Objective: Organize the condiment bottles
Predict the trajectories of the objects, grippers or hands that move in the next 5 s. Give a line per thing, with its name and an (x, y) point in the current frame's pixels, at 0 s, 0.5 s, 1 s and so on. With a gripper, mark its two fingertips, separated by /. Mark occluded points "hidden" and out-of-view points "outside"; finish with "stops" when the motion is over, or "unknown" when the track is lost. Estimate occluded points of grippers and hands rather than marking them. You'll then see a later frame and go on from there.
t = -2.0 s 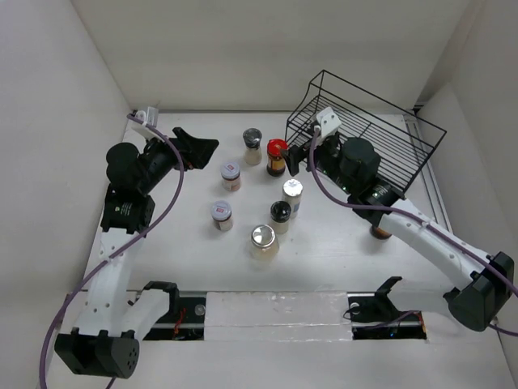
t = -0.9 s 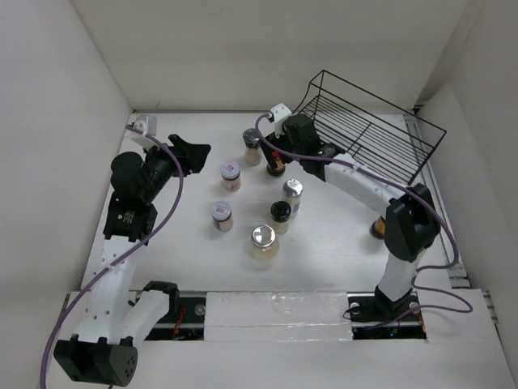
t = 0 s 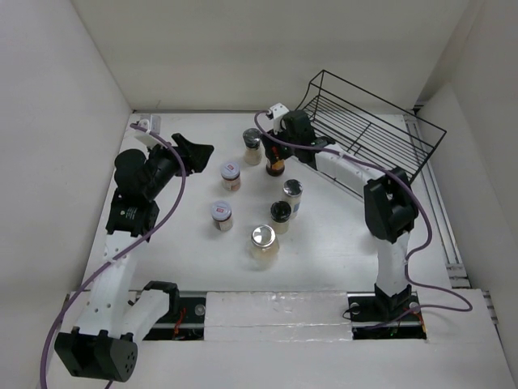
red-lidded dark sauce jar: (276, 157) (277, 140) (316, 80) (335, 70) (336, 85) (330, 90) stops
grinder bottle with dark grey cap: (253, 147) (253, 147) (253, 147) (253, 147) (253, 147) (253, 147) (253, 147) (253, 147) (253, 147) (253, 147) (305, 68)
robot's right gripper: (267, 154)/(282, 145) (271, 136)/(288, 125) (326, 40)/(349, 33) (329, 61)/(349, 57) (328, 75)/(348, 71) (321, 76)/(344, 72) (318, 64)/(323, 62) (255, 142)/(274, 127) (243, 146)/(259, 131) (244, 142)/(257, 131) (305, 61)/(325, 49)

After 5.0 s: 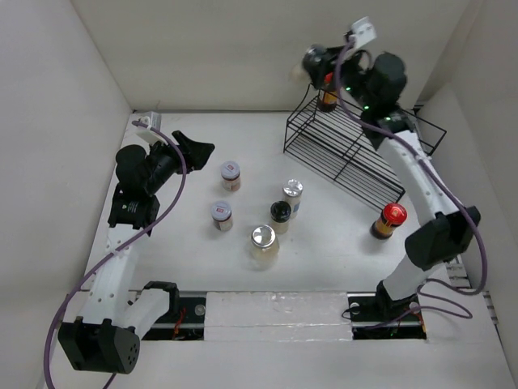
grinder bottle with dark grey cap: (307, 65) (364, 76) (362, 90) (353, 100) stops
silver-capped shaker with blue label: (291, 198) (291, 198) (291, 198) (291, 198) (291, 198) (291, 198) (291, 197) (291, 197) (294, 152) (384, 70) (379, 94)
robot's right gripper: (305, 60)/(325, 49) (360, 55)/(382, 50) (360, 66)/(379, 62) (349, 83)/(367, 80) (342, 84)/(366, 80) (289, 140)/(306, 131) (283, 192)/(304, 176) (281, 196)/(298, 184) (288, 149)/(305, 140) (383, 59)/(407, 57) (381, 80)/(402, 79)

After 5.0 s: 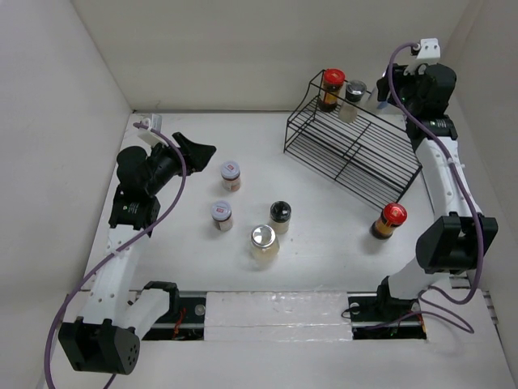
silver-capped shaker with blue label: (379, 93) (372, 110) (371, 109) (371, 109) (371, 109) (371, 109) (371, 109) (371, 109) hidden (371, 109) (371, 109)
red-lidded dark sauce jar: (388, 221) (388, 221) (388, 221) (388, 221) (388, 221) (387, 222) (387, 223) (375, 207) (332, 128) (323, 104) (317, 107)
robot's left gripper: (198, 148)/(213, 146) (198, 148)/(213, 146) (198, 148)/(213, 146) (197, 149)/(212, 146) (197, 149)/(213, 145) (208, 167)/(226, 163) (212, 172)/(229, 168) (205, 172)/(223, 168) (187, 159)/(209, 154) (186, 156)/(212, 152) (183, 155)/(210, 150)
robot's right gripper: (381, 80)/(402, 79) (370, 97)/(388, 97) (366, 91)/(391, 90) (363, 98)/(366, 97) (373, 183)/(404, 191) (382, 203)/(411, 216) (383, 213)/(406, 224) (372, 208)/(395, 213) (325, 119)/(347, 114) (316, 98)/(335, 93) (310, 103)/(329, 97)

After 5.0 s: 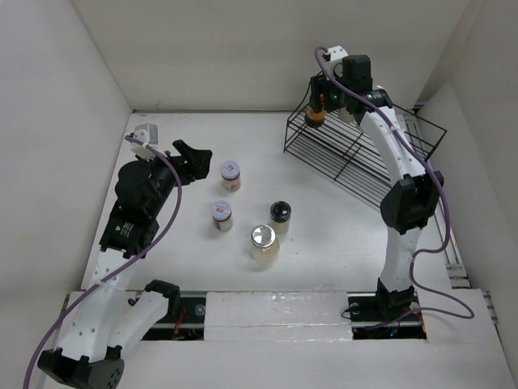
black-capped bottle of white seasoning: (280, 217) (280, 217) (280, 217) (280, 217) (280, 217) (296, 190) (321, 147) (333, 126) stops
robot's right gripper: (310, 103)/(329, 97) (305, 96)/(328, 88) (299, 126)/(306, 122) (276, 203)/(291, 190) (276, 207)/(280, 204) (296, 139)/(301, 136) (331, 103)/(336, 102) (326, 109)/(345, 104) (262, 128)/(283, 112) (226, 186)/(241, 169) (223, 180)/(234, 167)

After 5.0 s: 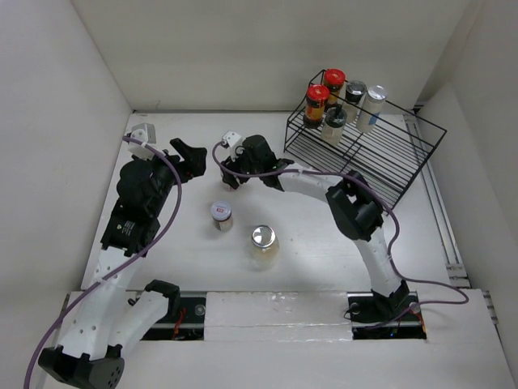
small white-lidded jar: (231, 176) (279, 132) (360, 136) (355, 139) stops
wide glass jar with metal lid: (264, 242) (264, 242) (264, 242) (264, 242) (264, 242) (264, 242) (264, 242) (265, 238) (312, 202) (384, 153) (380, 148)
robot's right gripper: (223, 180)/(234, 168) (272, 136)/(290, 124) (349, 128)/(371, 125) (347, 138)/(366, 136) (338, 120)/(364, 116) (266, 197)/(283, 175) (257, 248)/(265, 222) (255, 244)/(262, 224) (297, 183)/(316, 168) (376, 143)/(403, 141) (373, 139)/(397, 138)

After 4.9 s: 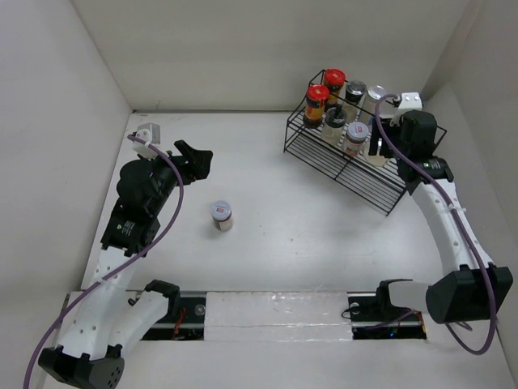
small white-lidded jar: (222, 216) (222, 216) (222, 216) (222, 216) (222, 216) hidden hidden (400, 165) stops
robot's left gripper: (185, 155)/(210, 151) (185, 155)/(210, 151) (185, 155)/(210, 151) (179, 155)/(205, 149) (168, 156)/(194, 149) (171, 157)/(197, 150) (181, 156)/(206, 150) stops
robot's right gripper: (374, 139)/(398, 138) (371, 142)/(394, 142) (363, 130)/(394, 129) (245, 200)/(260, 178) (213, 224)/(223, 201) (239, 203)/(249, 186) (384, 132)/(410, 132) (393, 153)/(415, 157) (392, 151)/(416, 157) (397, 129)/(432, 135) (276, 192)/(294, 171)

